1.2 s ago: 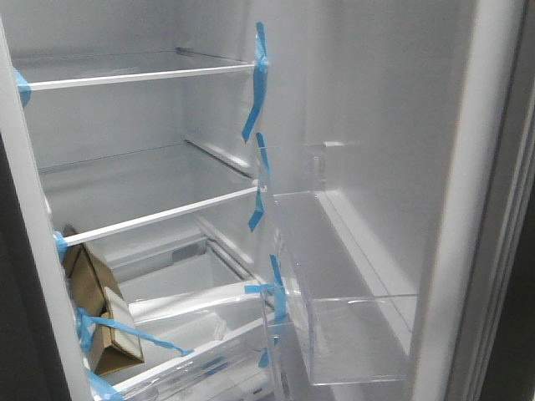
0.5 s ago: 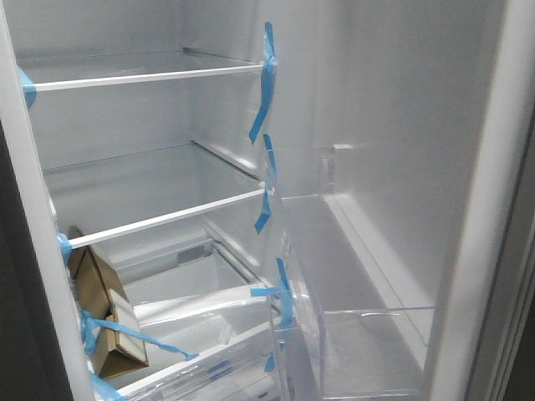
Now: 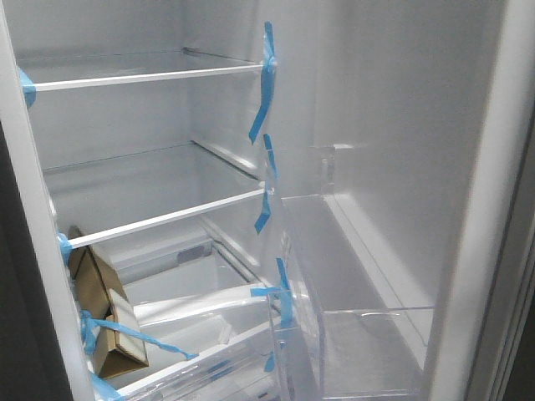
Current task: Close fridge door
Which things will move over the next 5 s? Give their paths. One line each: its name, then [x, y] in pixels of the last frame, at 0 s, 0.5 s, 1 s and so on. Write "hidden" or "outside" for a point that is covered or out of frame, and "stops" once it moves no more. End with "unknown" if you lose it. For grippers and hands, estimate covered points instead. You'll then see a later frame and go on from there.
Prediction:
gray fridge door: [415, 204] [415, 204] [415, 204] [415, 204] [413, 204] [406, 202] [399, 201] [348, 199] [248, 196] [224, 193] [207, 192]

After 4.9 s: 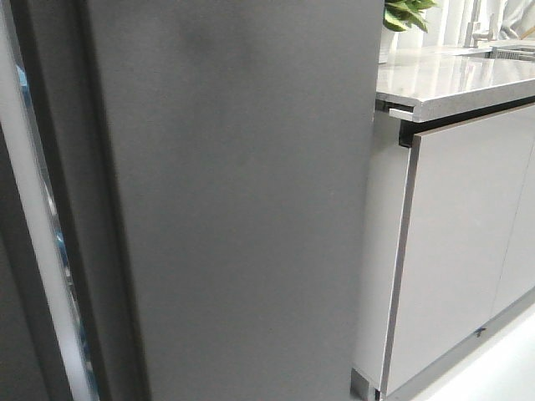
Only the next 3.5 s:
gray fridge door: [211, 192] [193, 192] [186, 192] stops

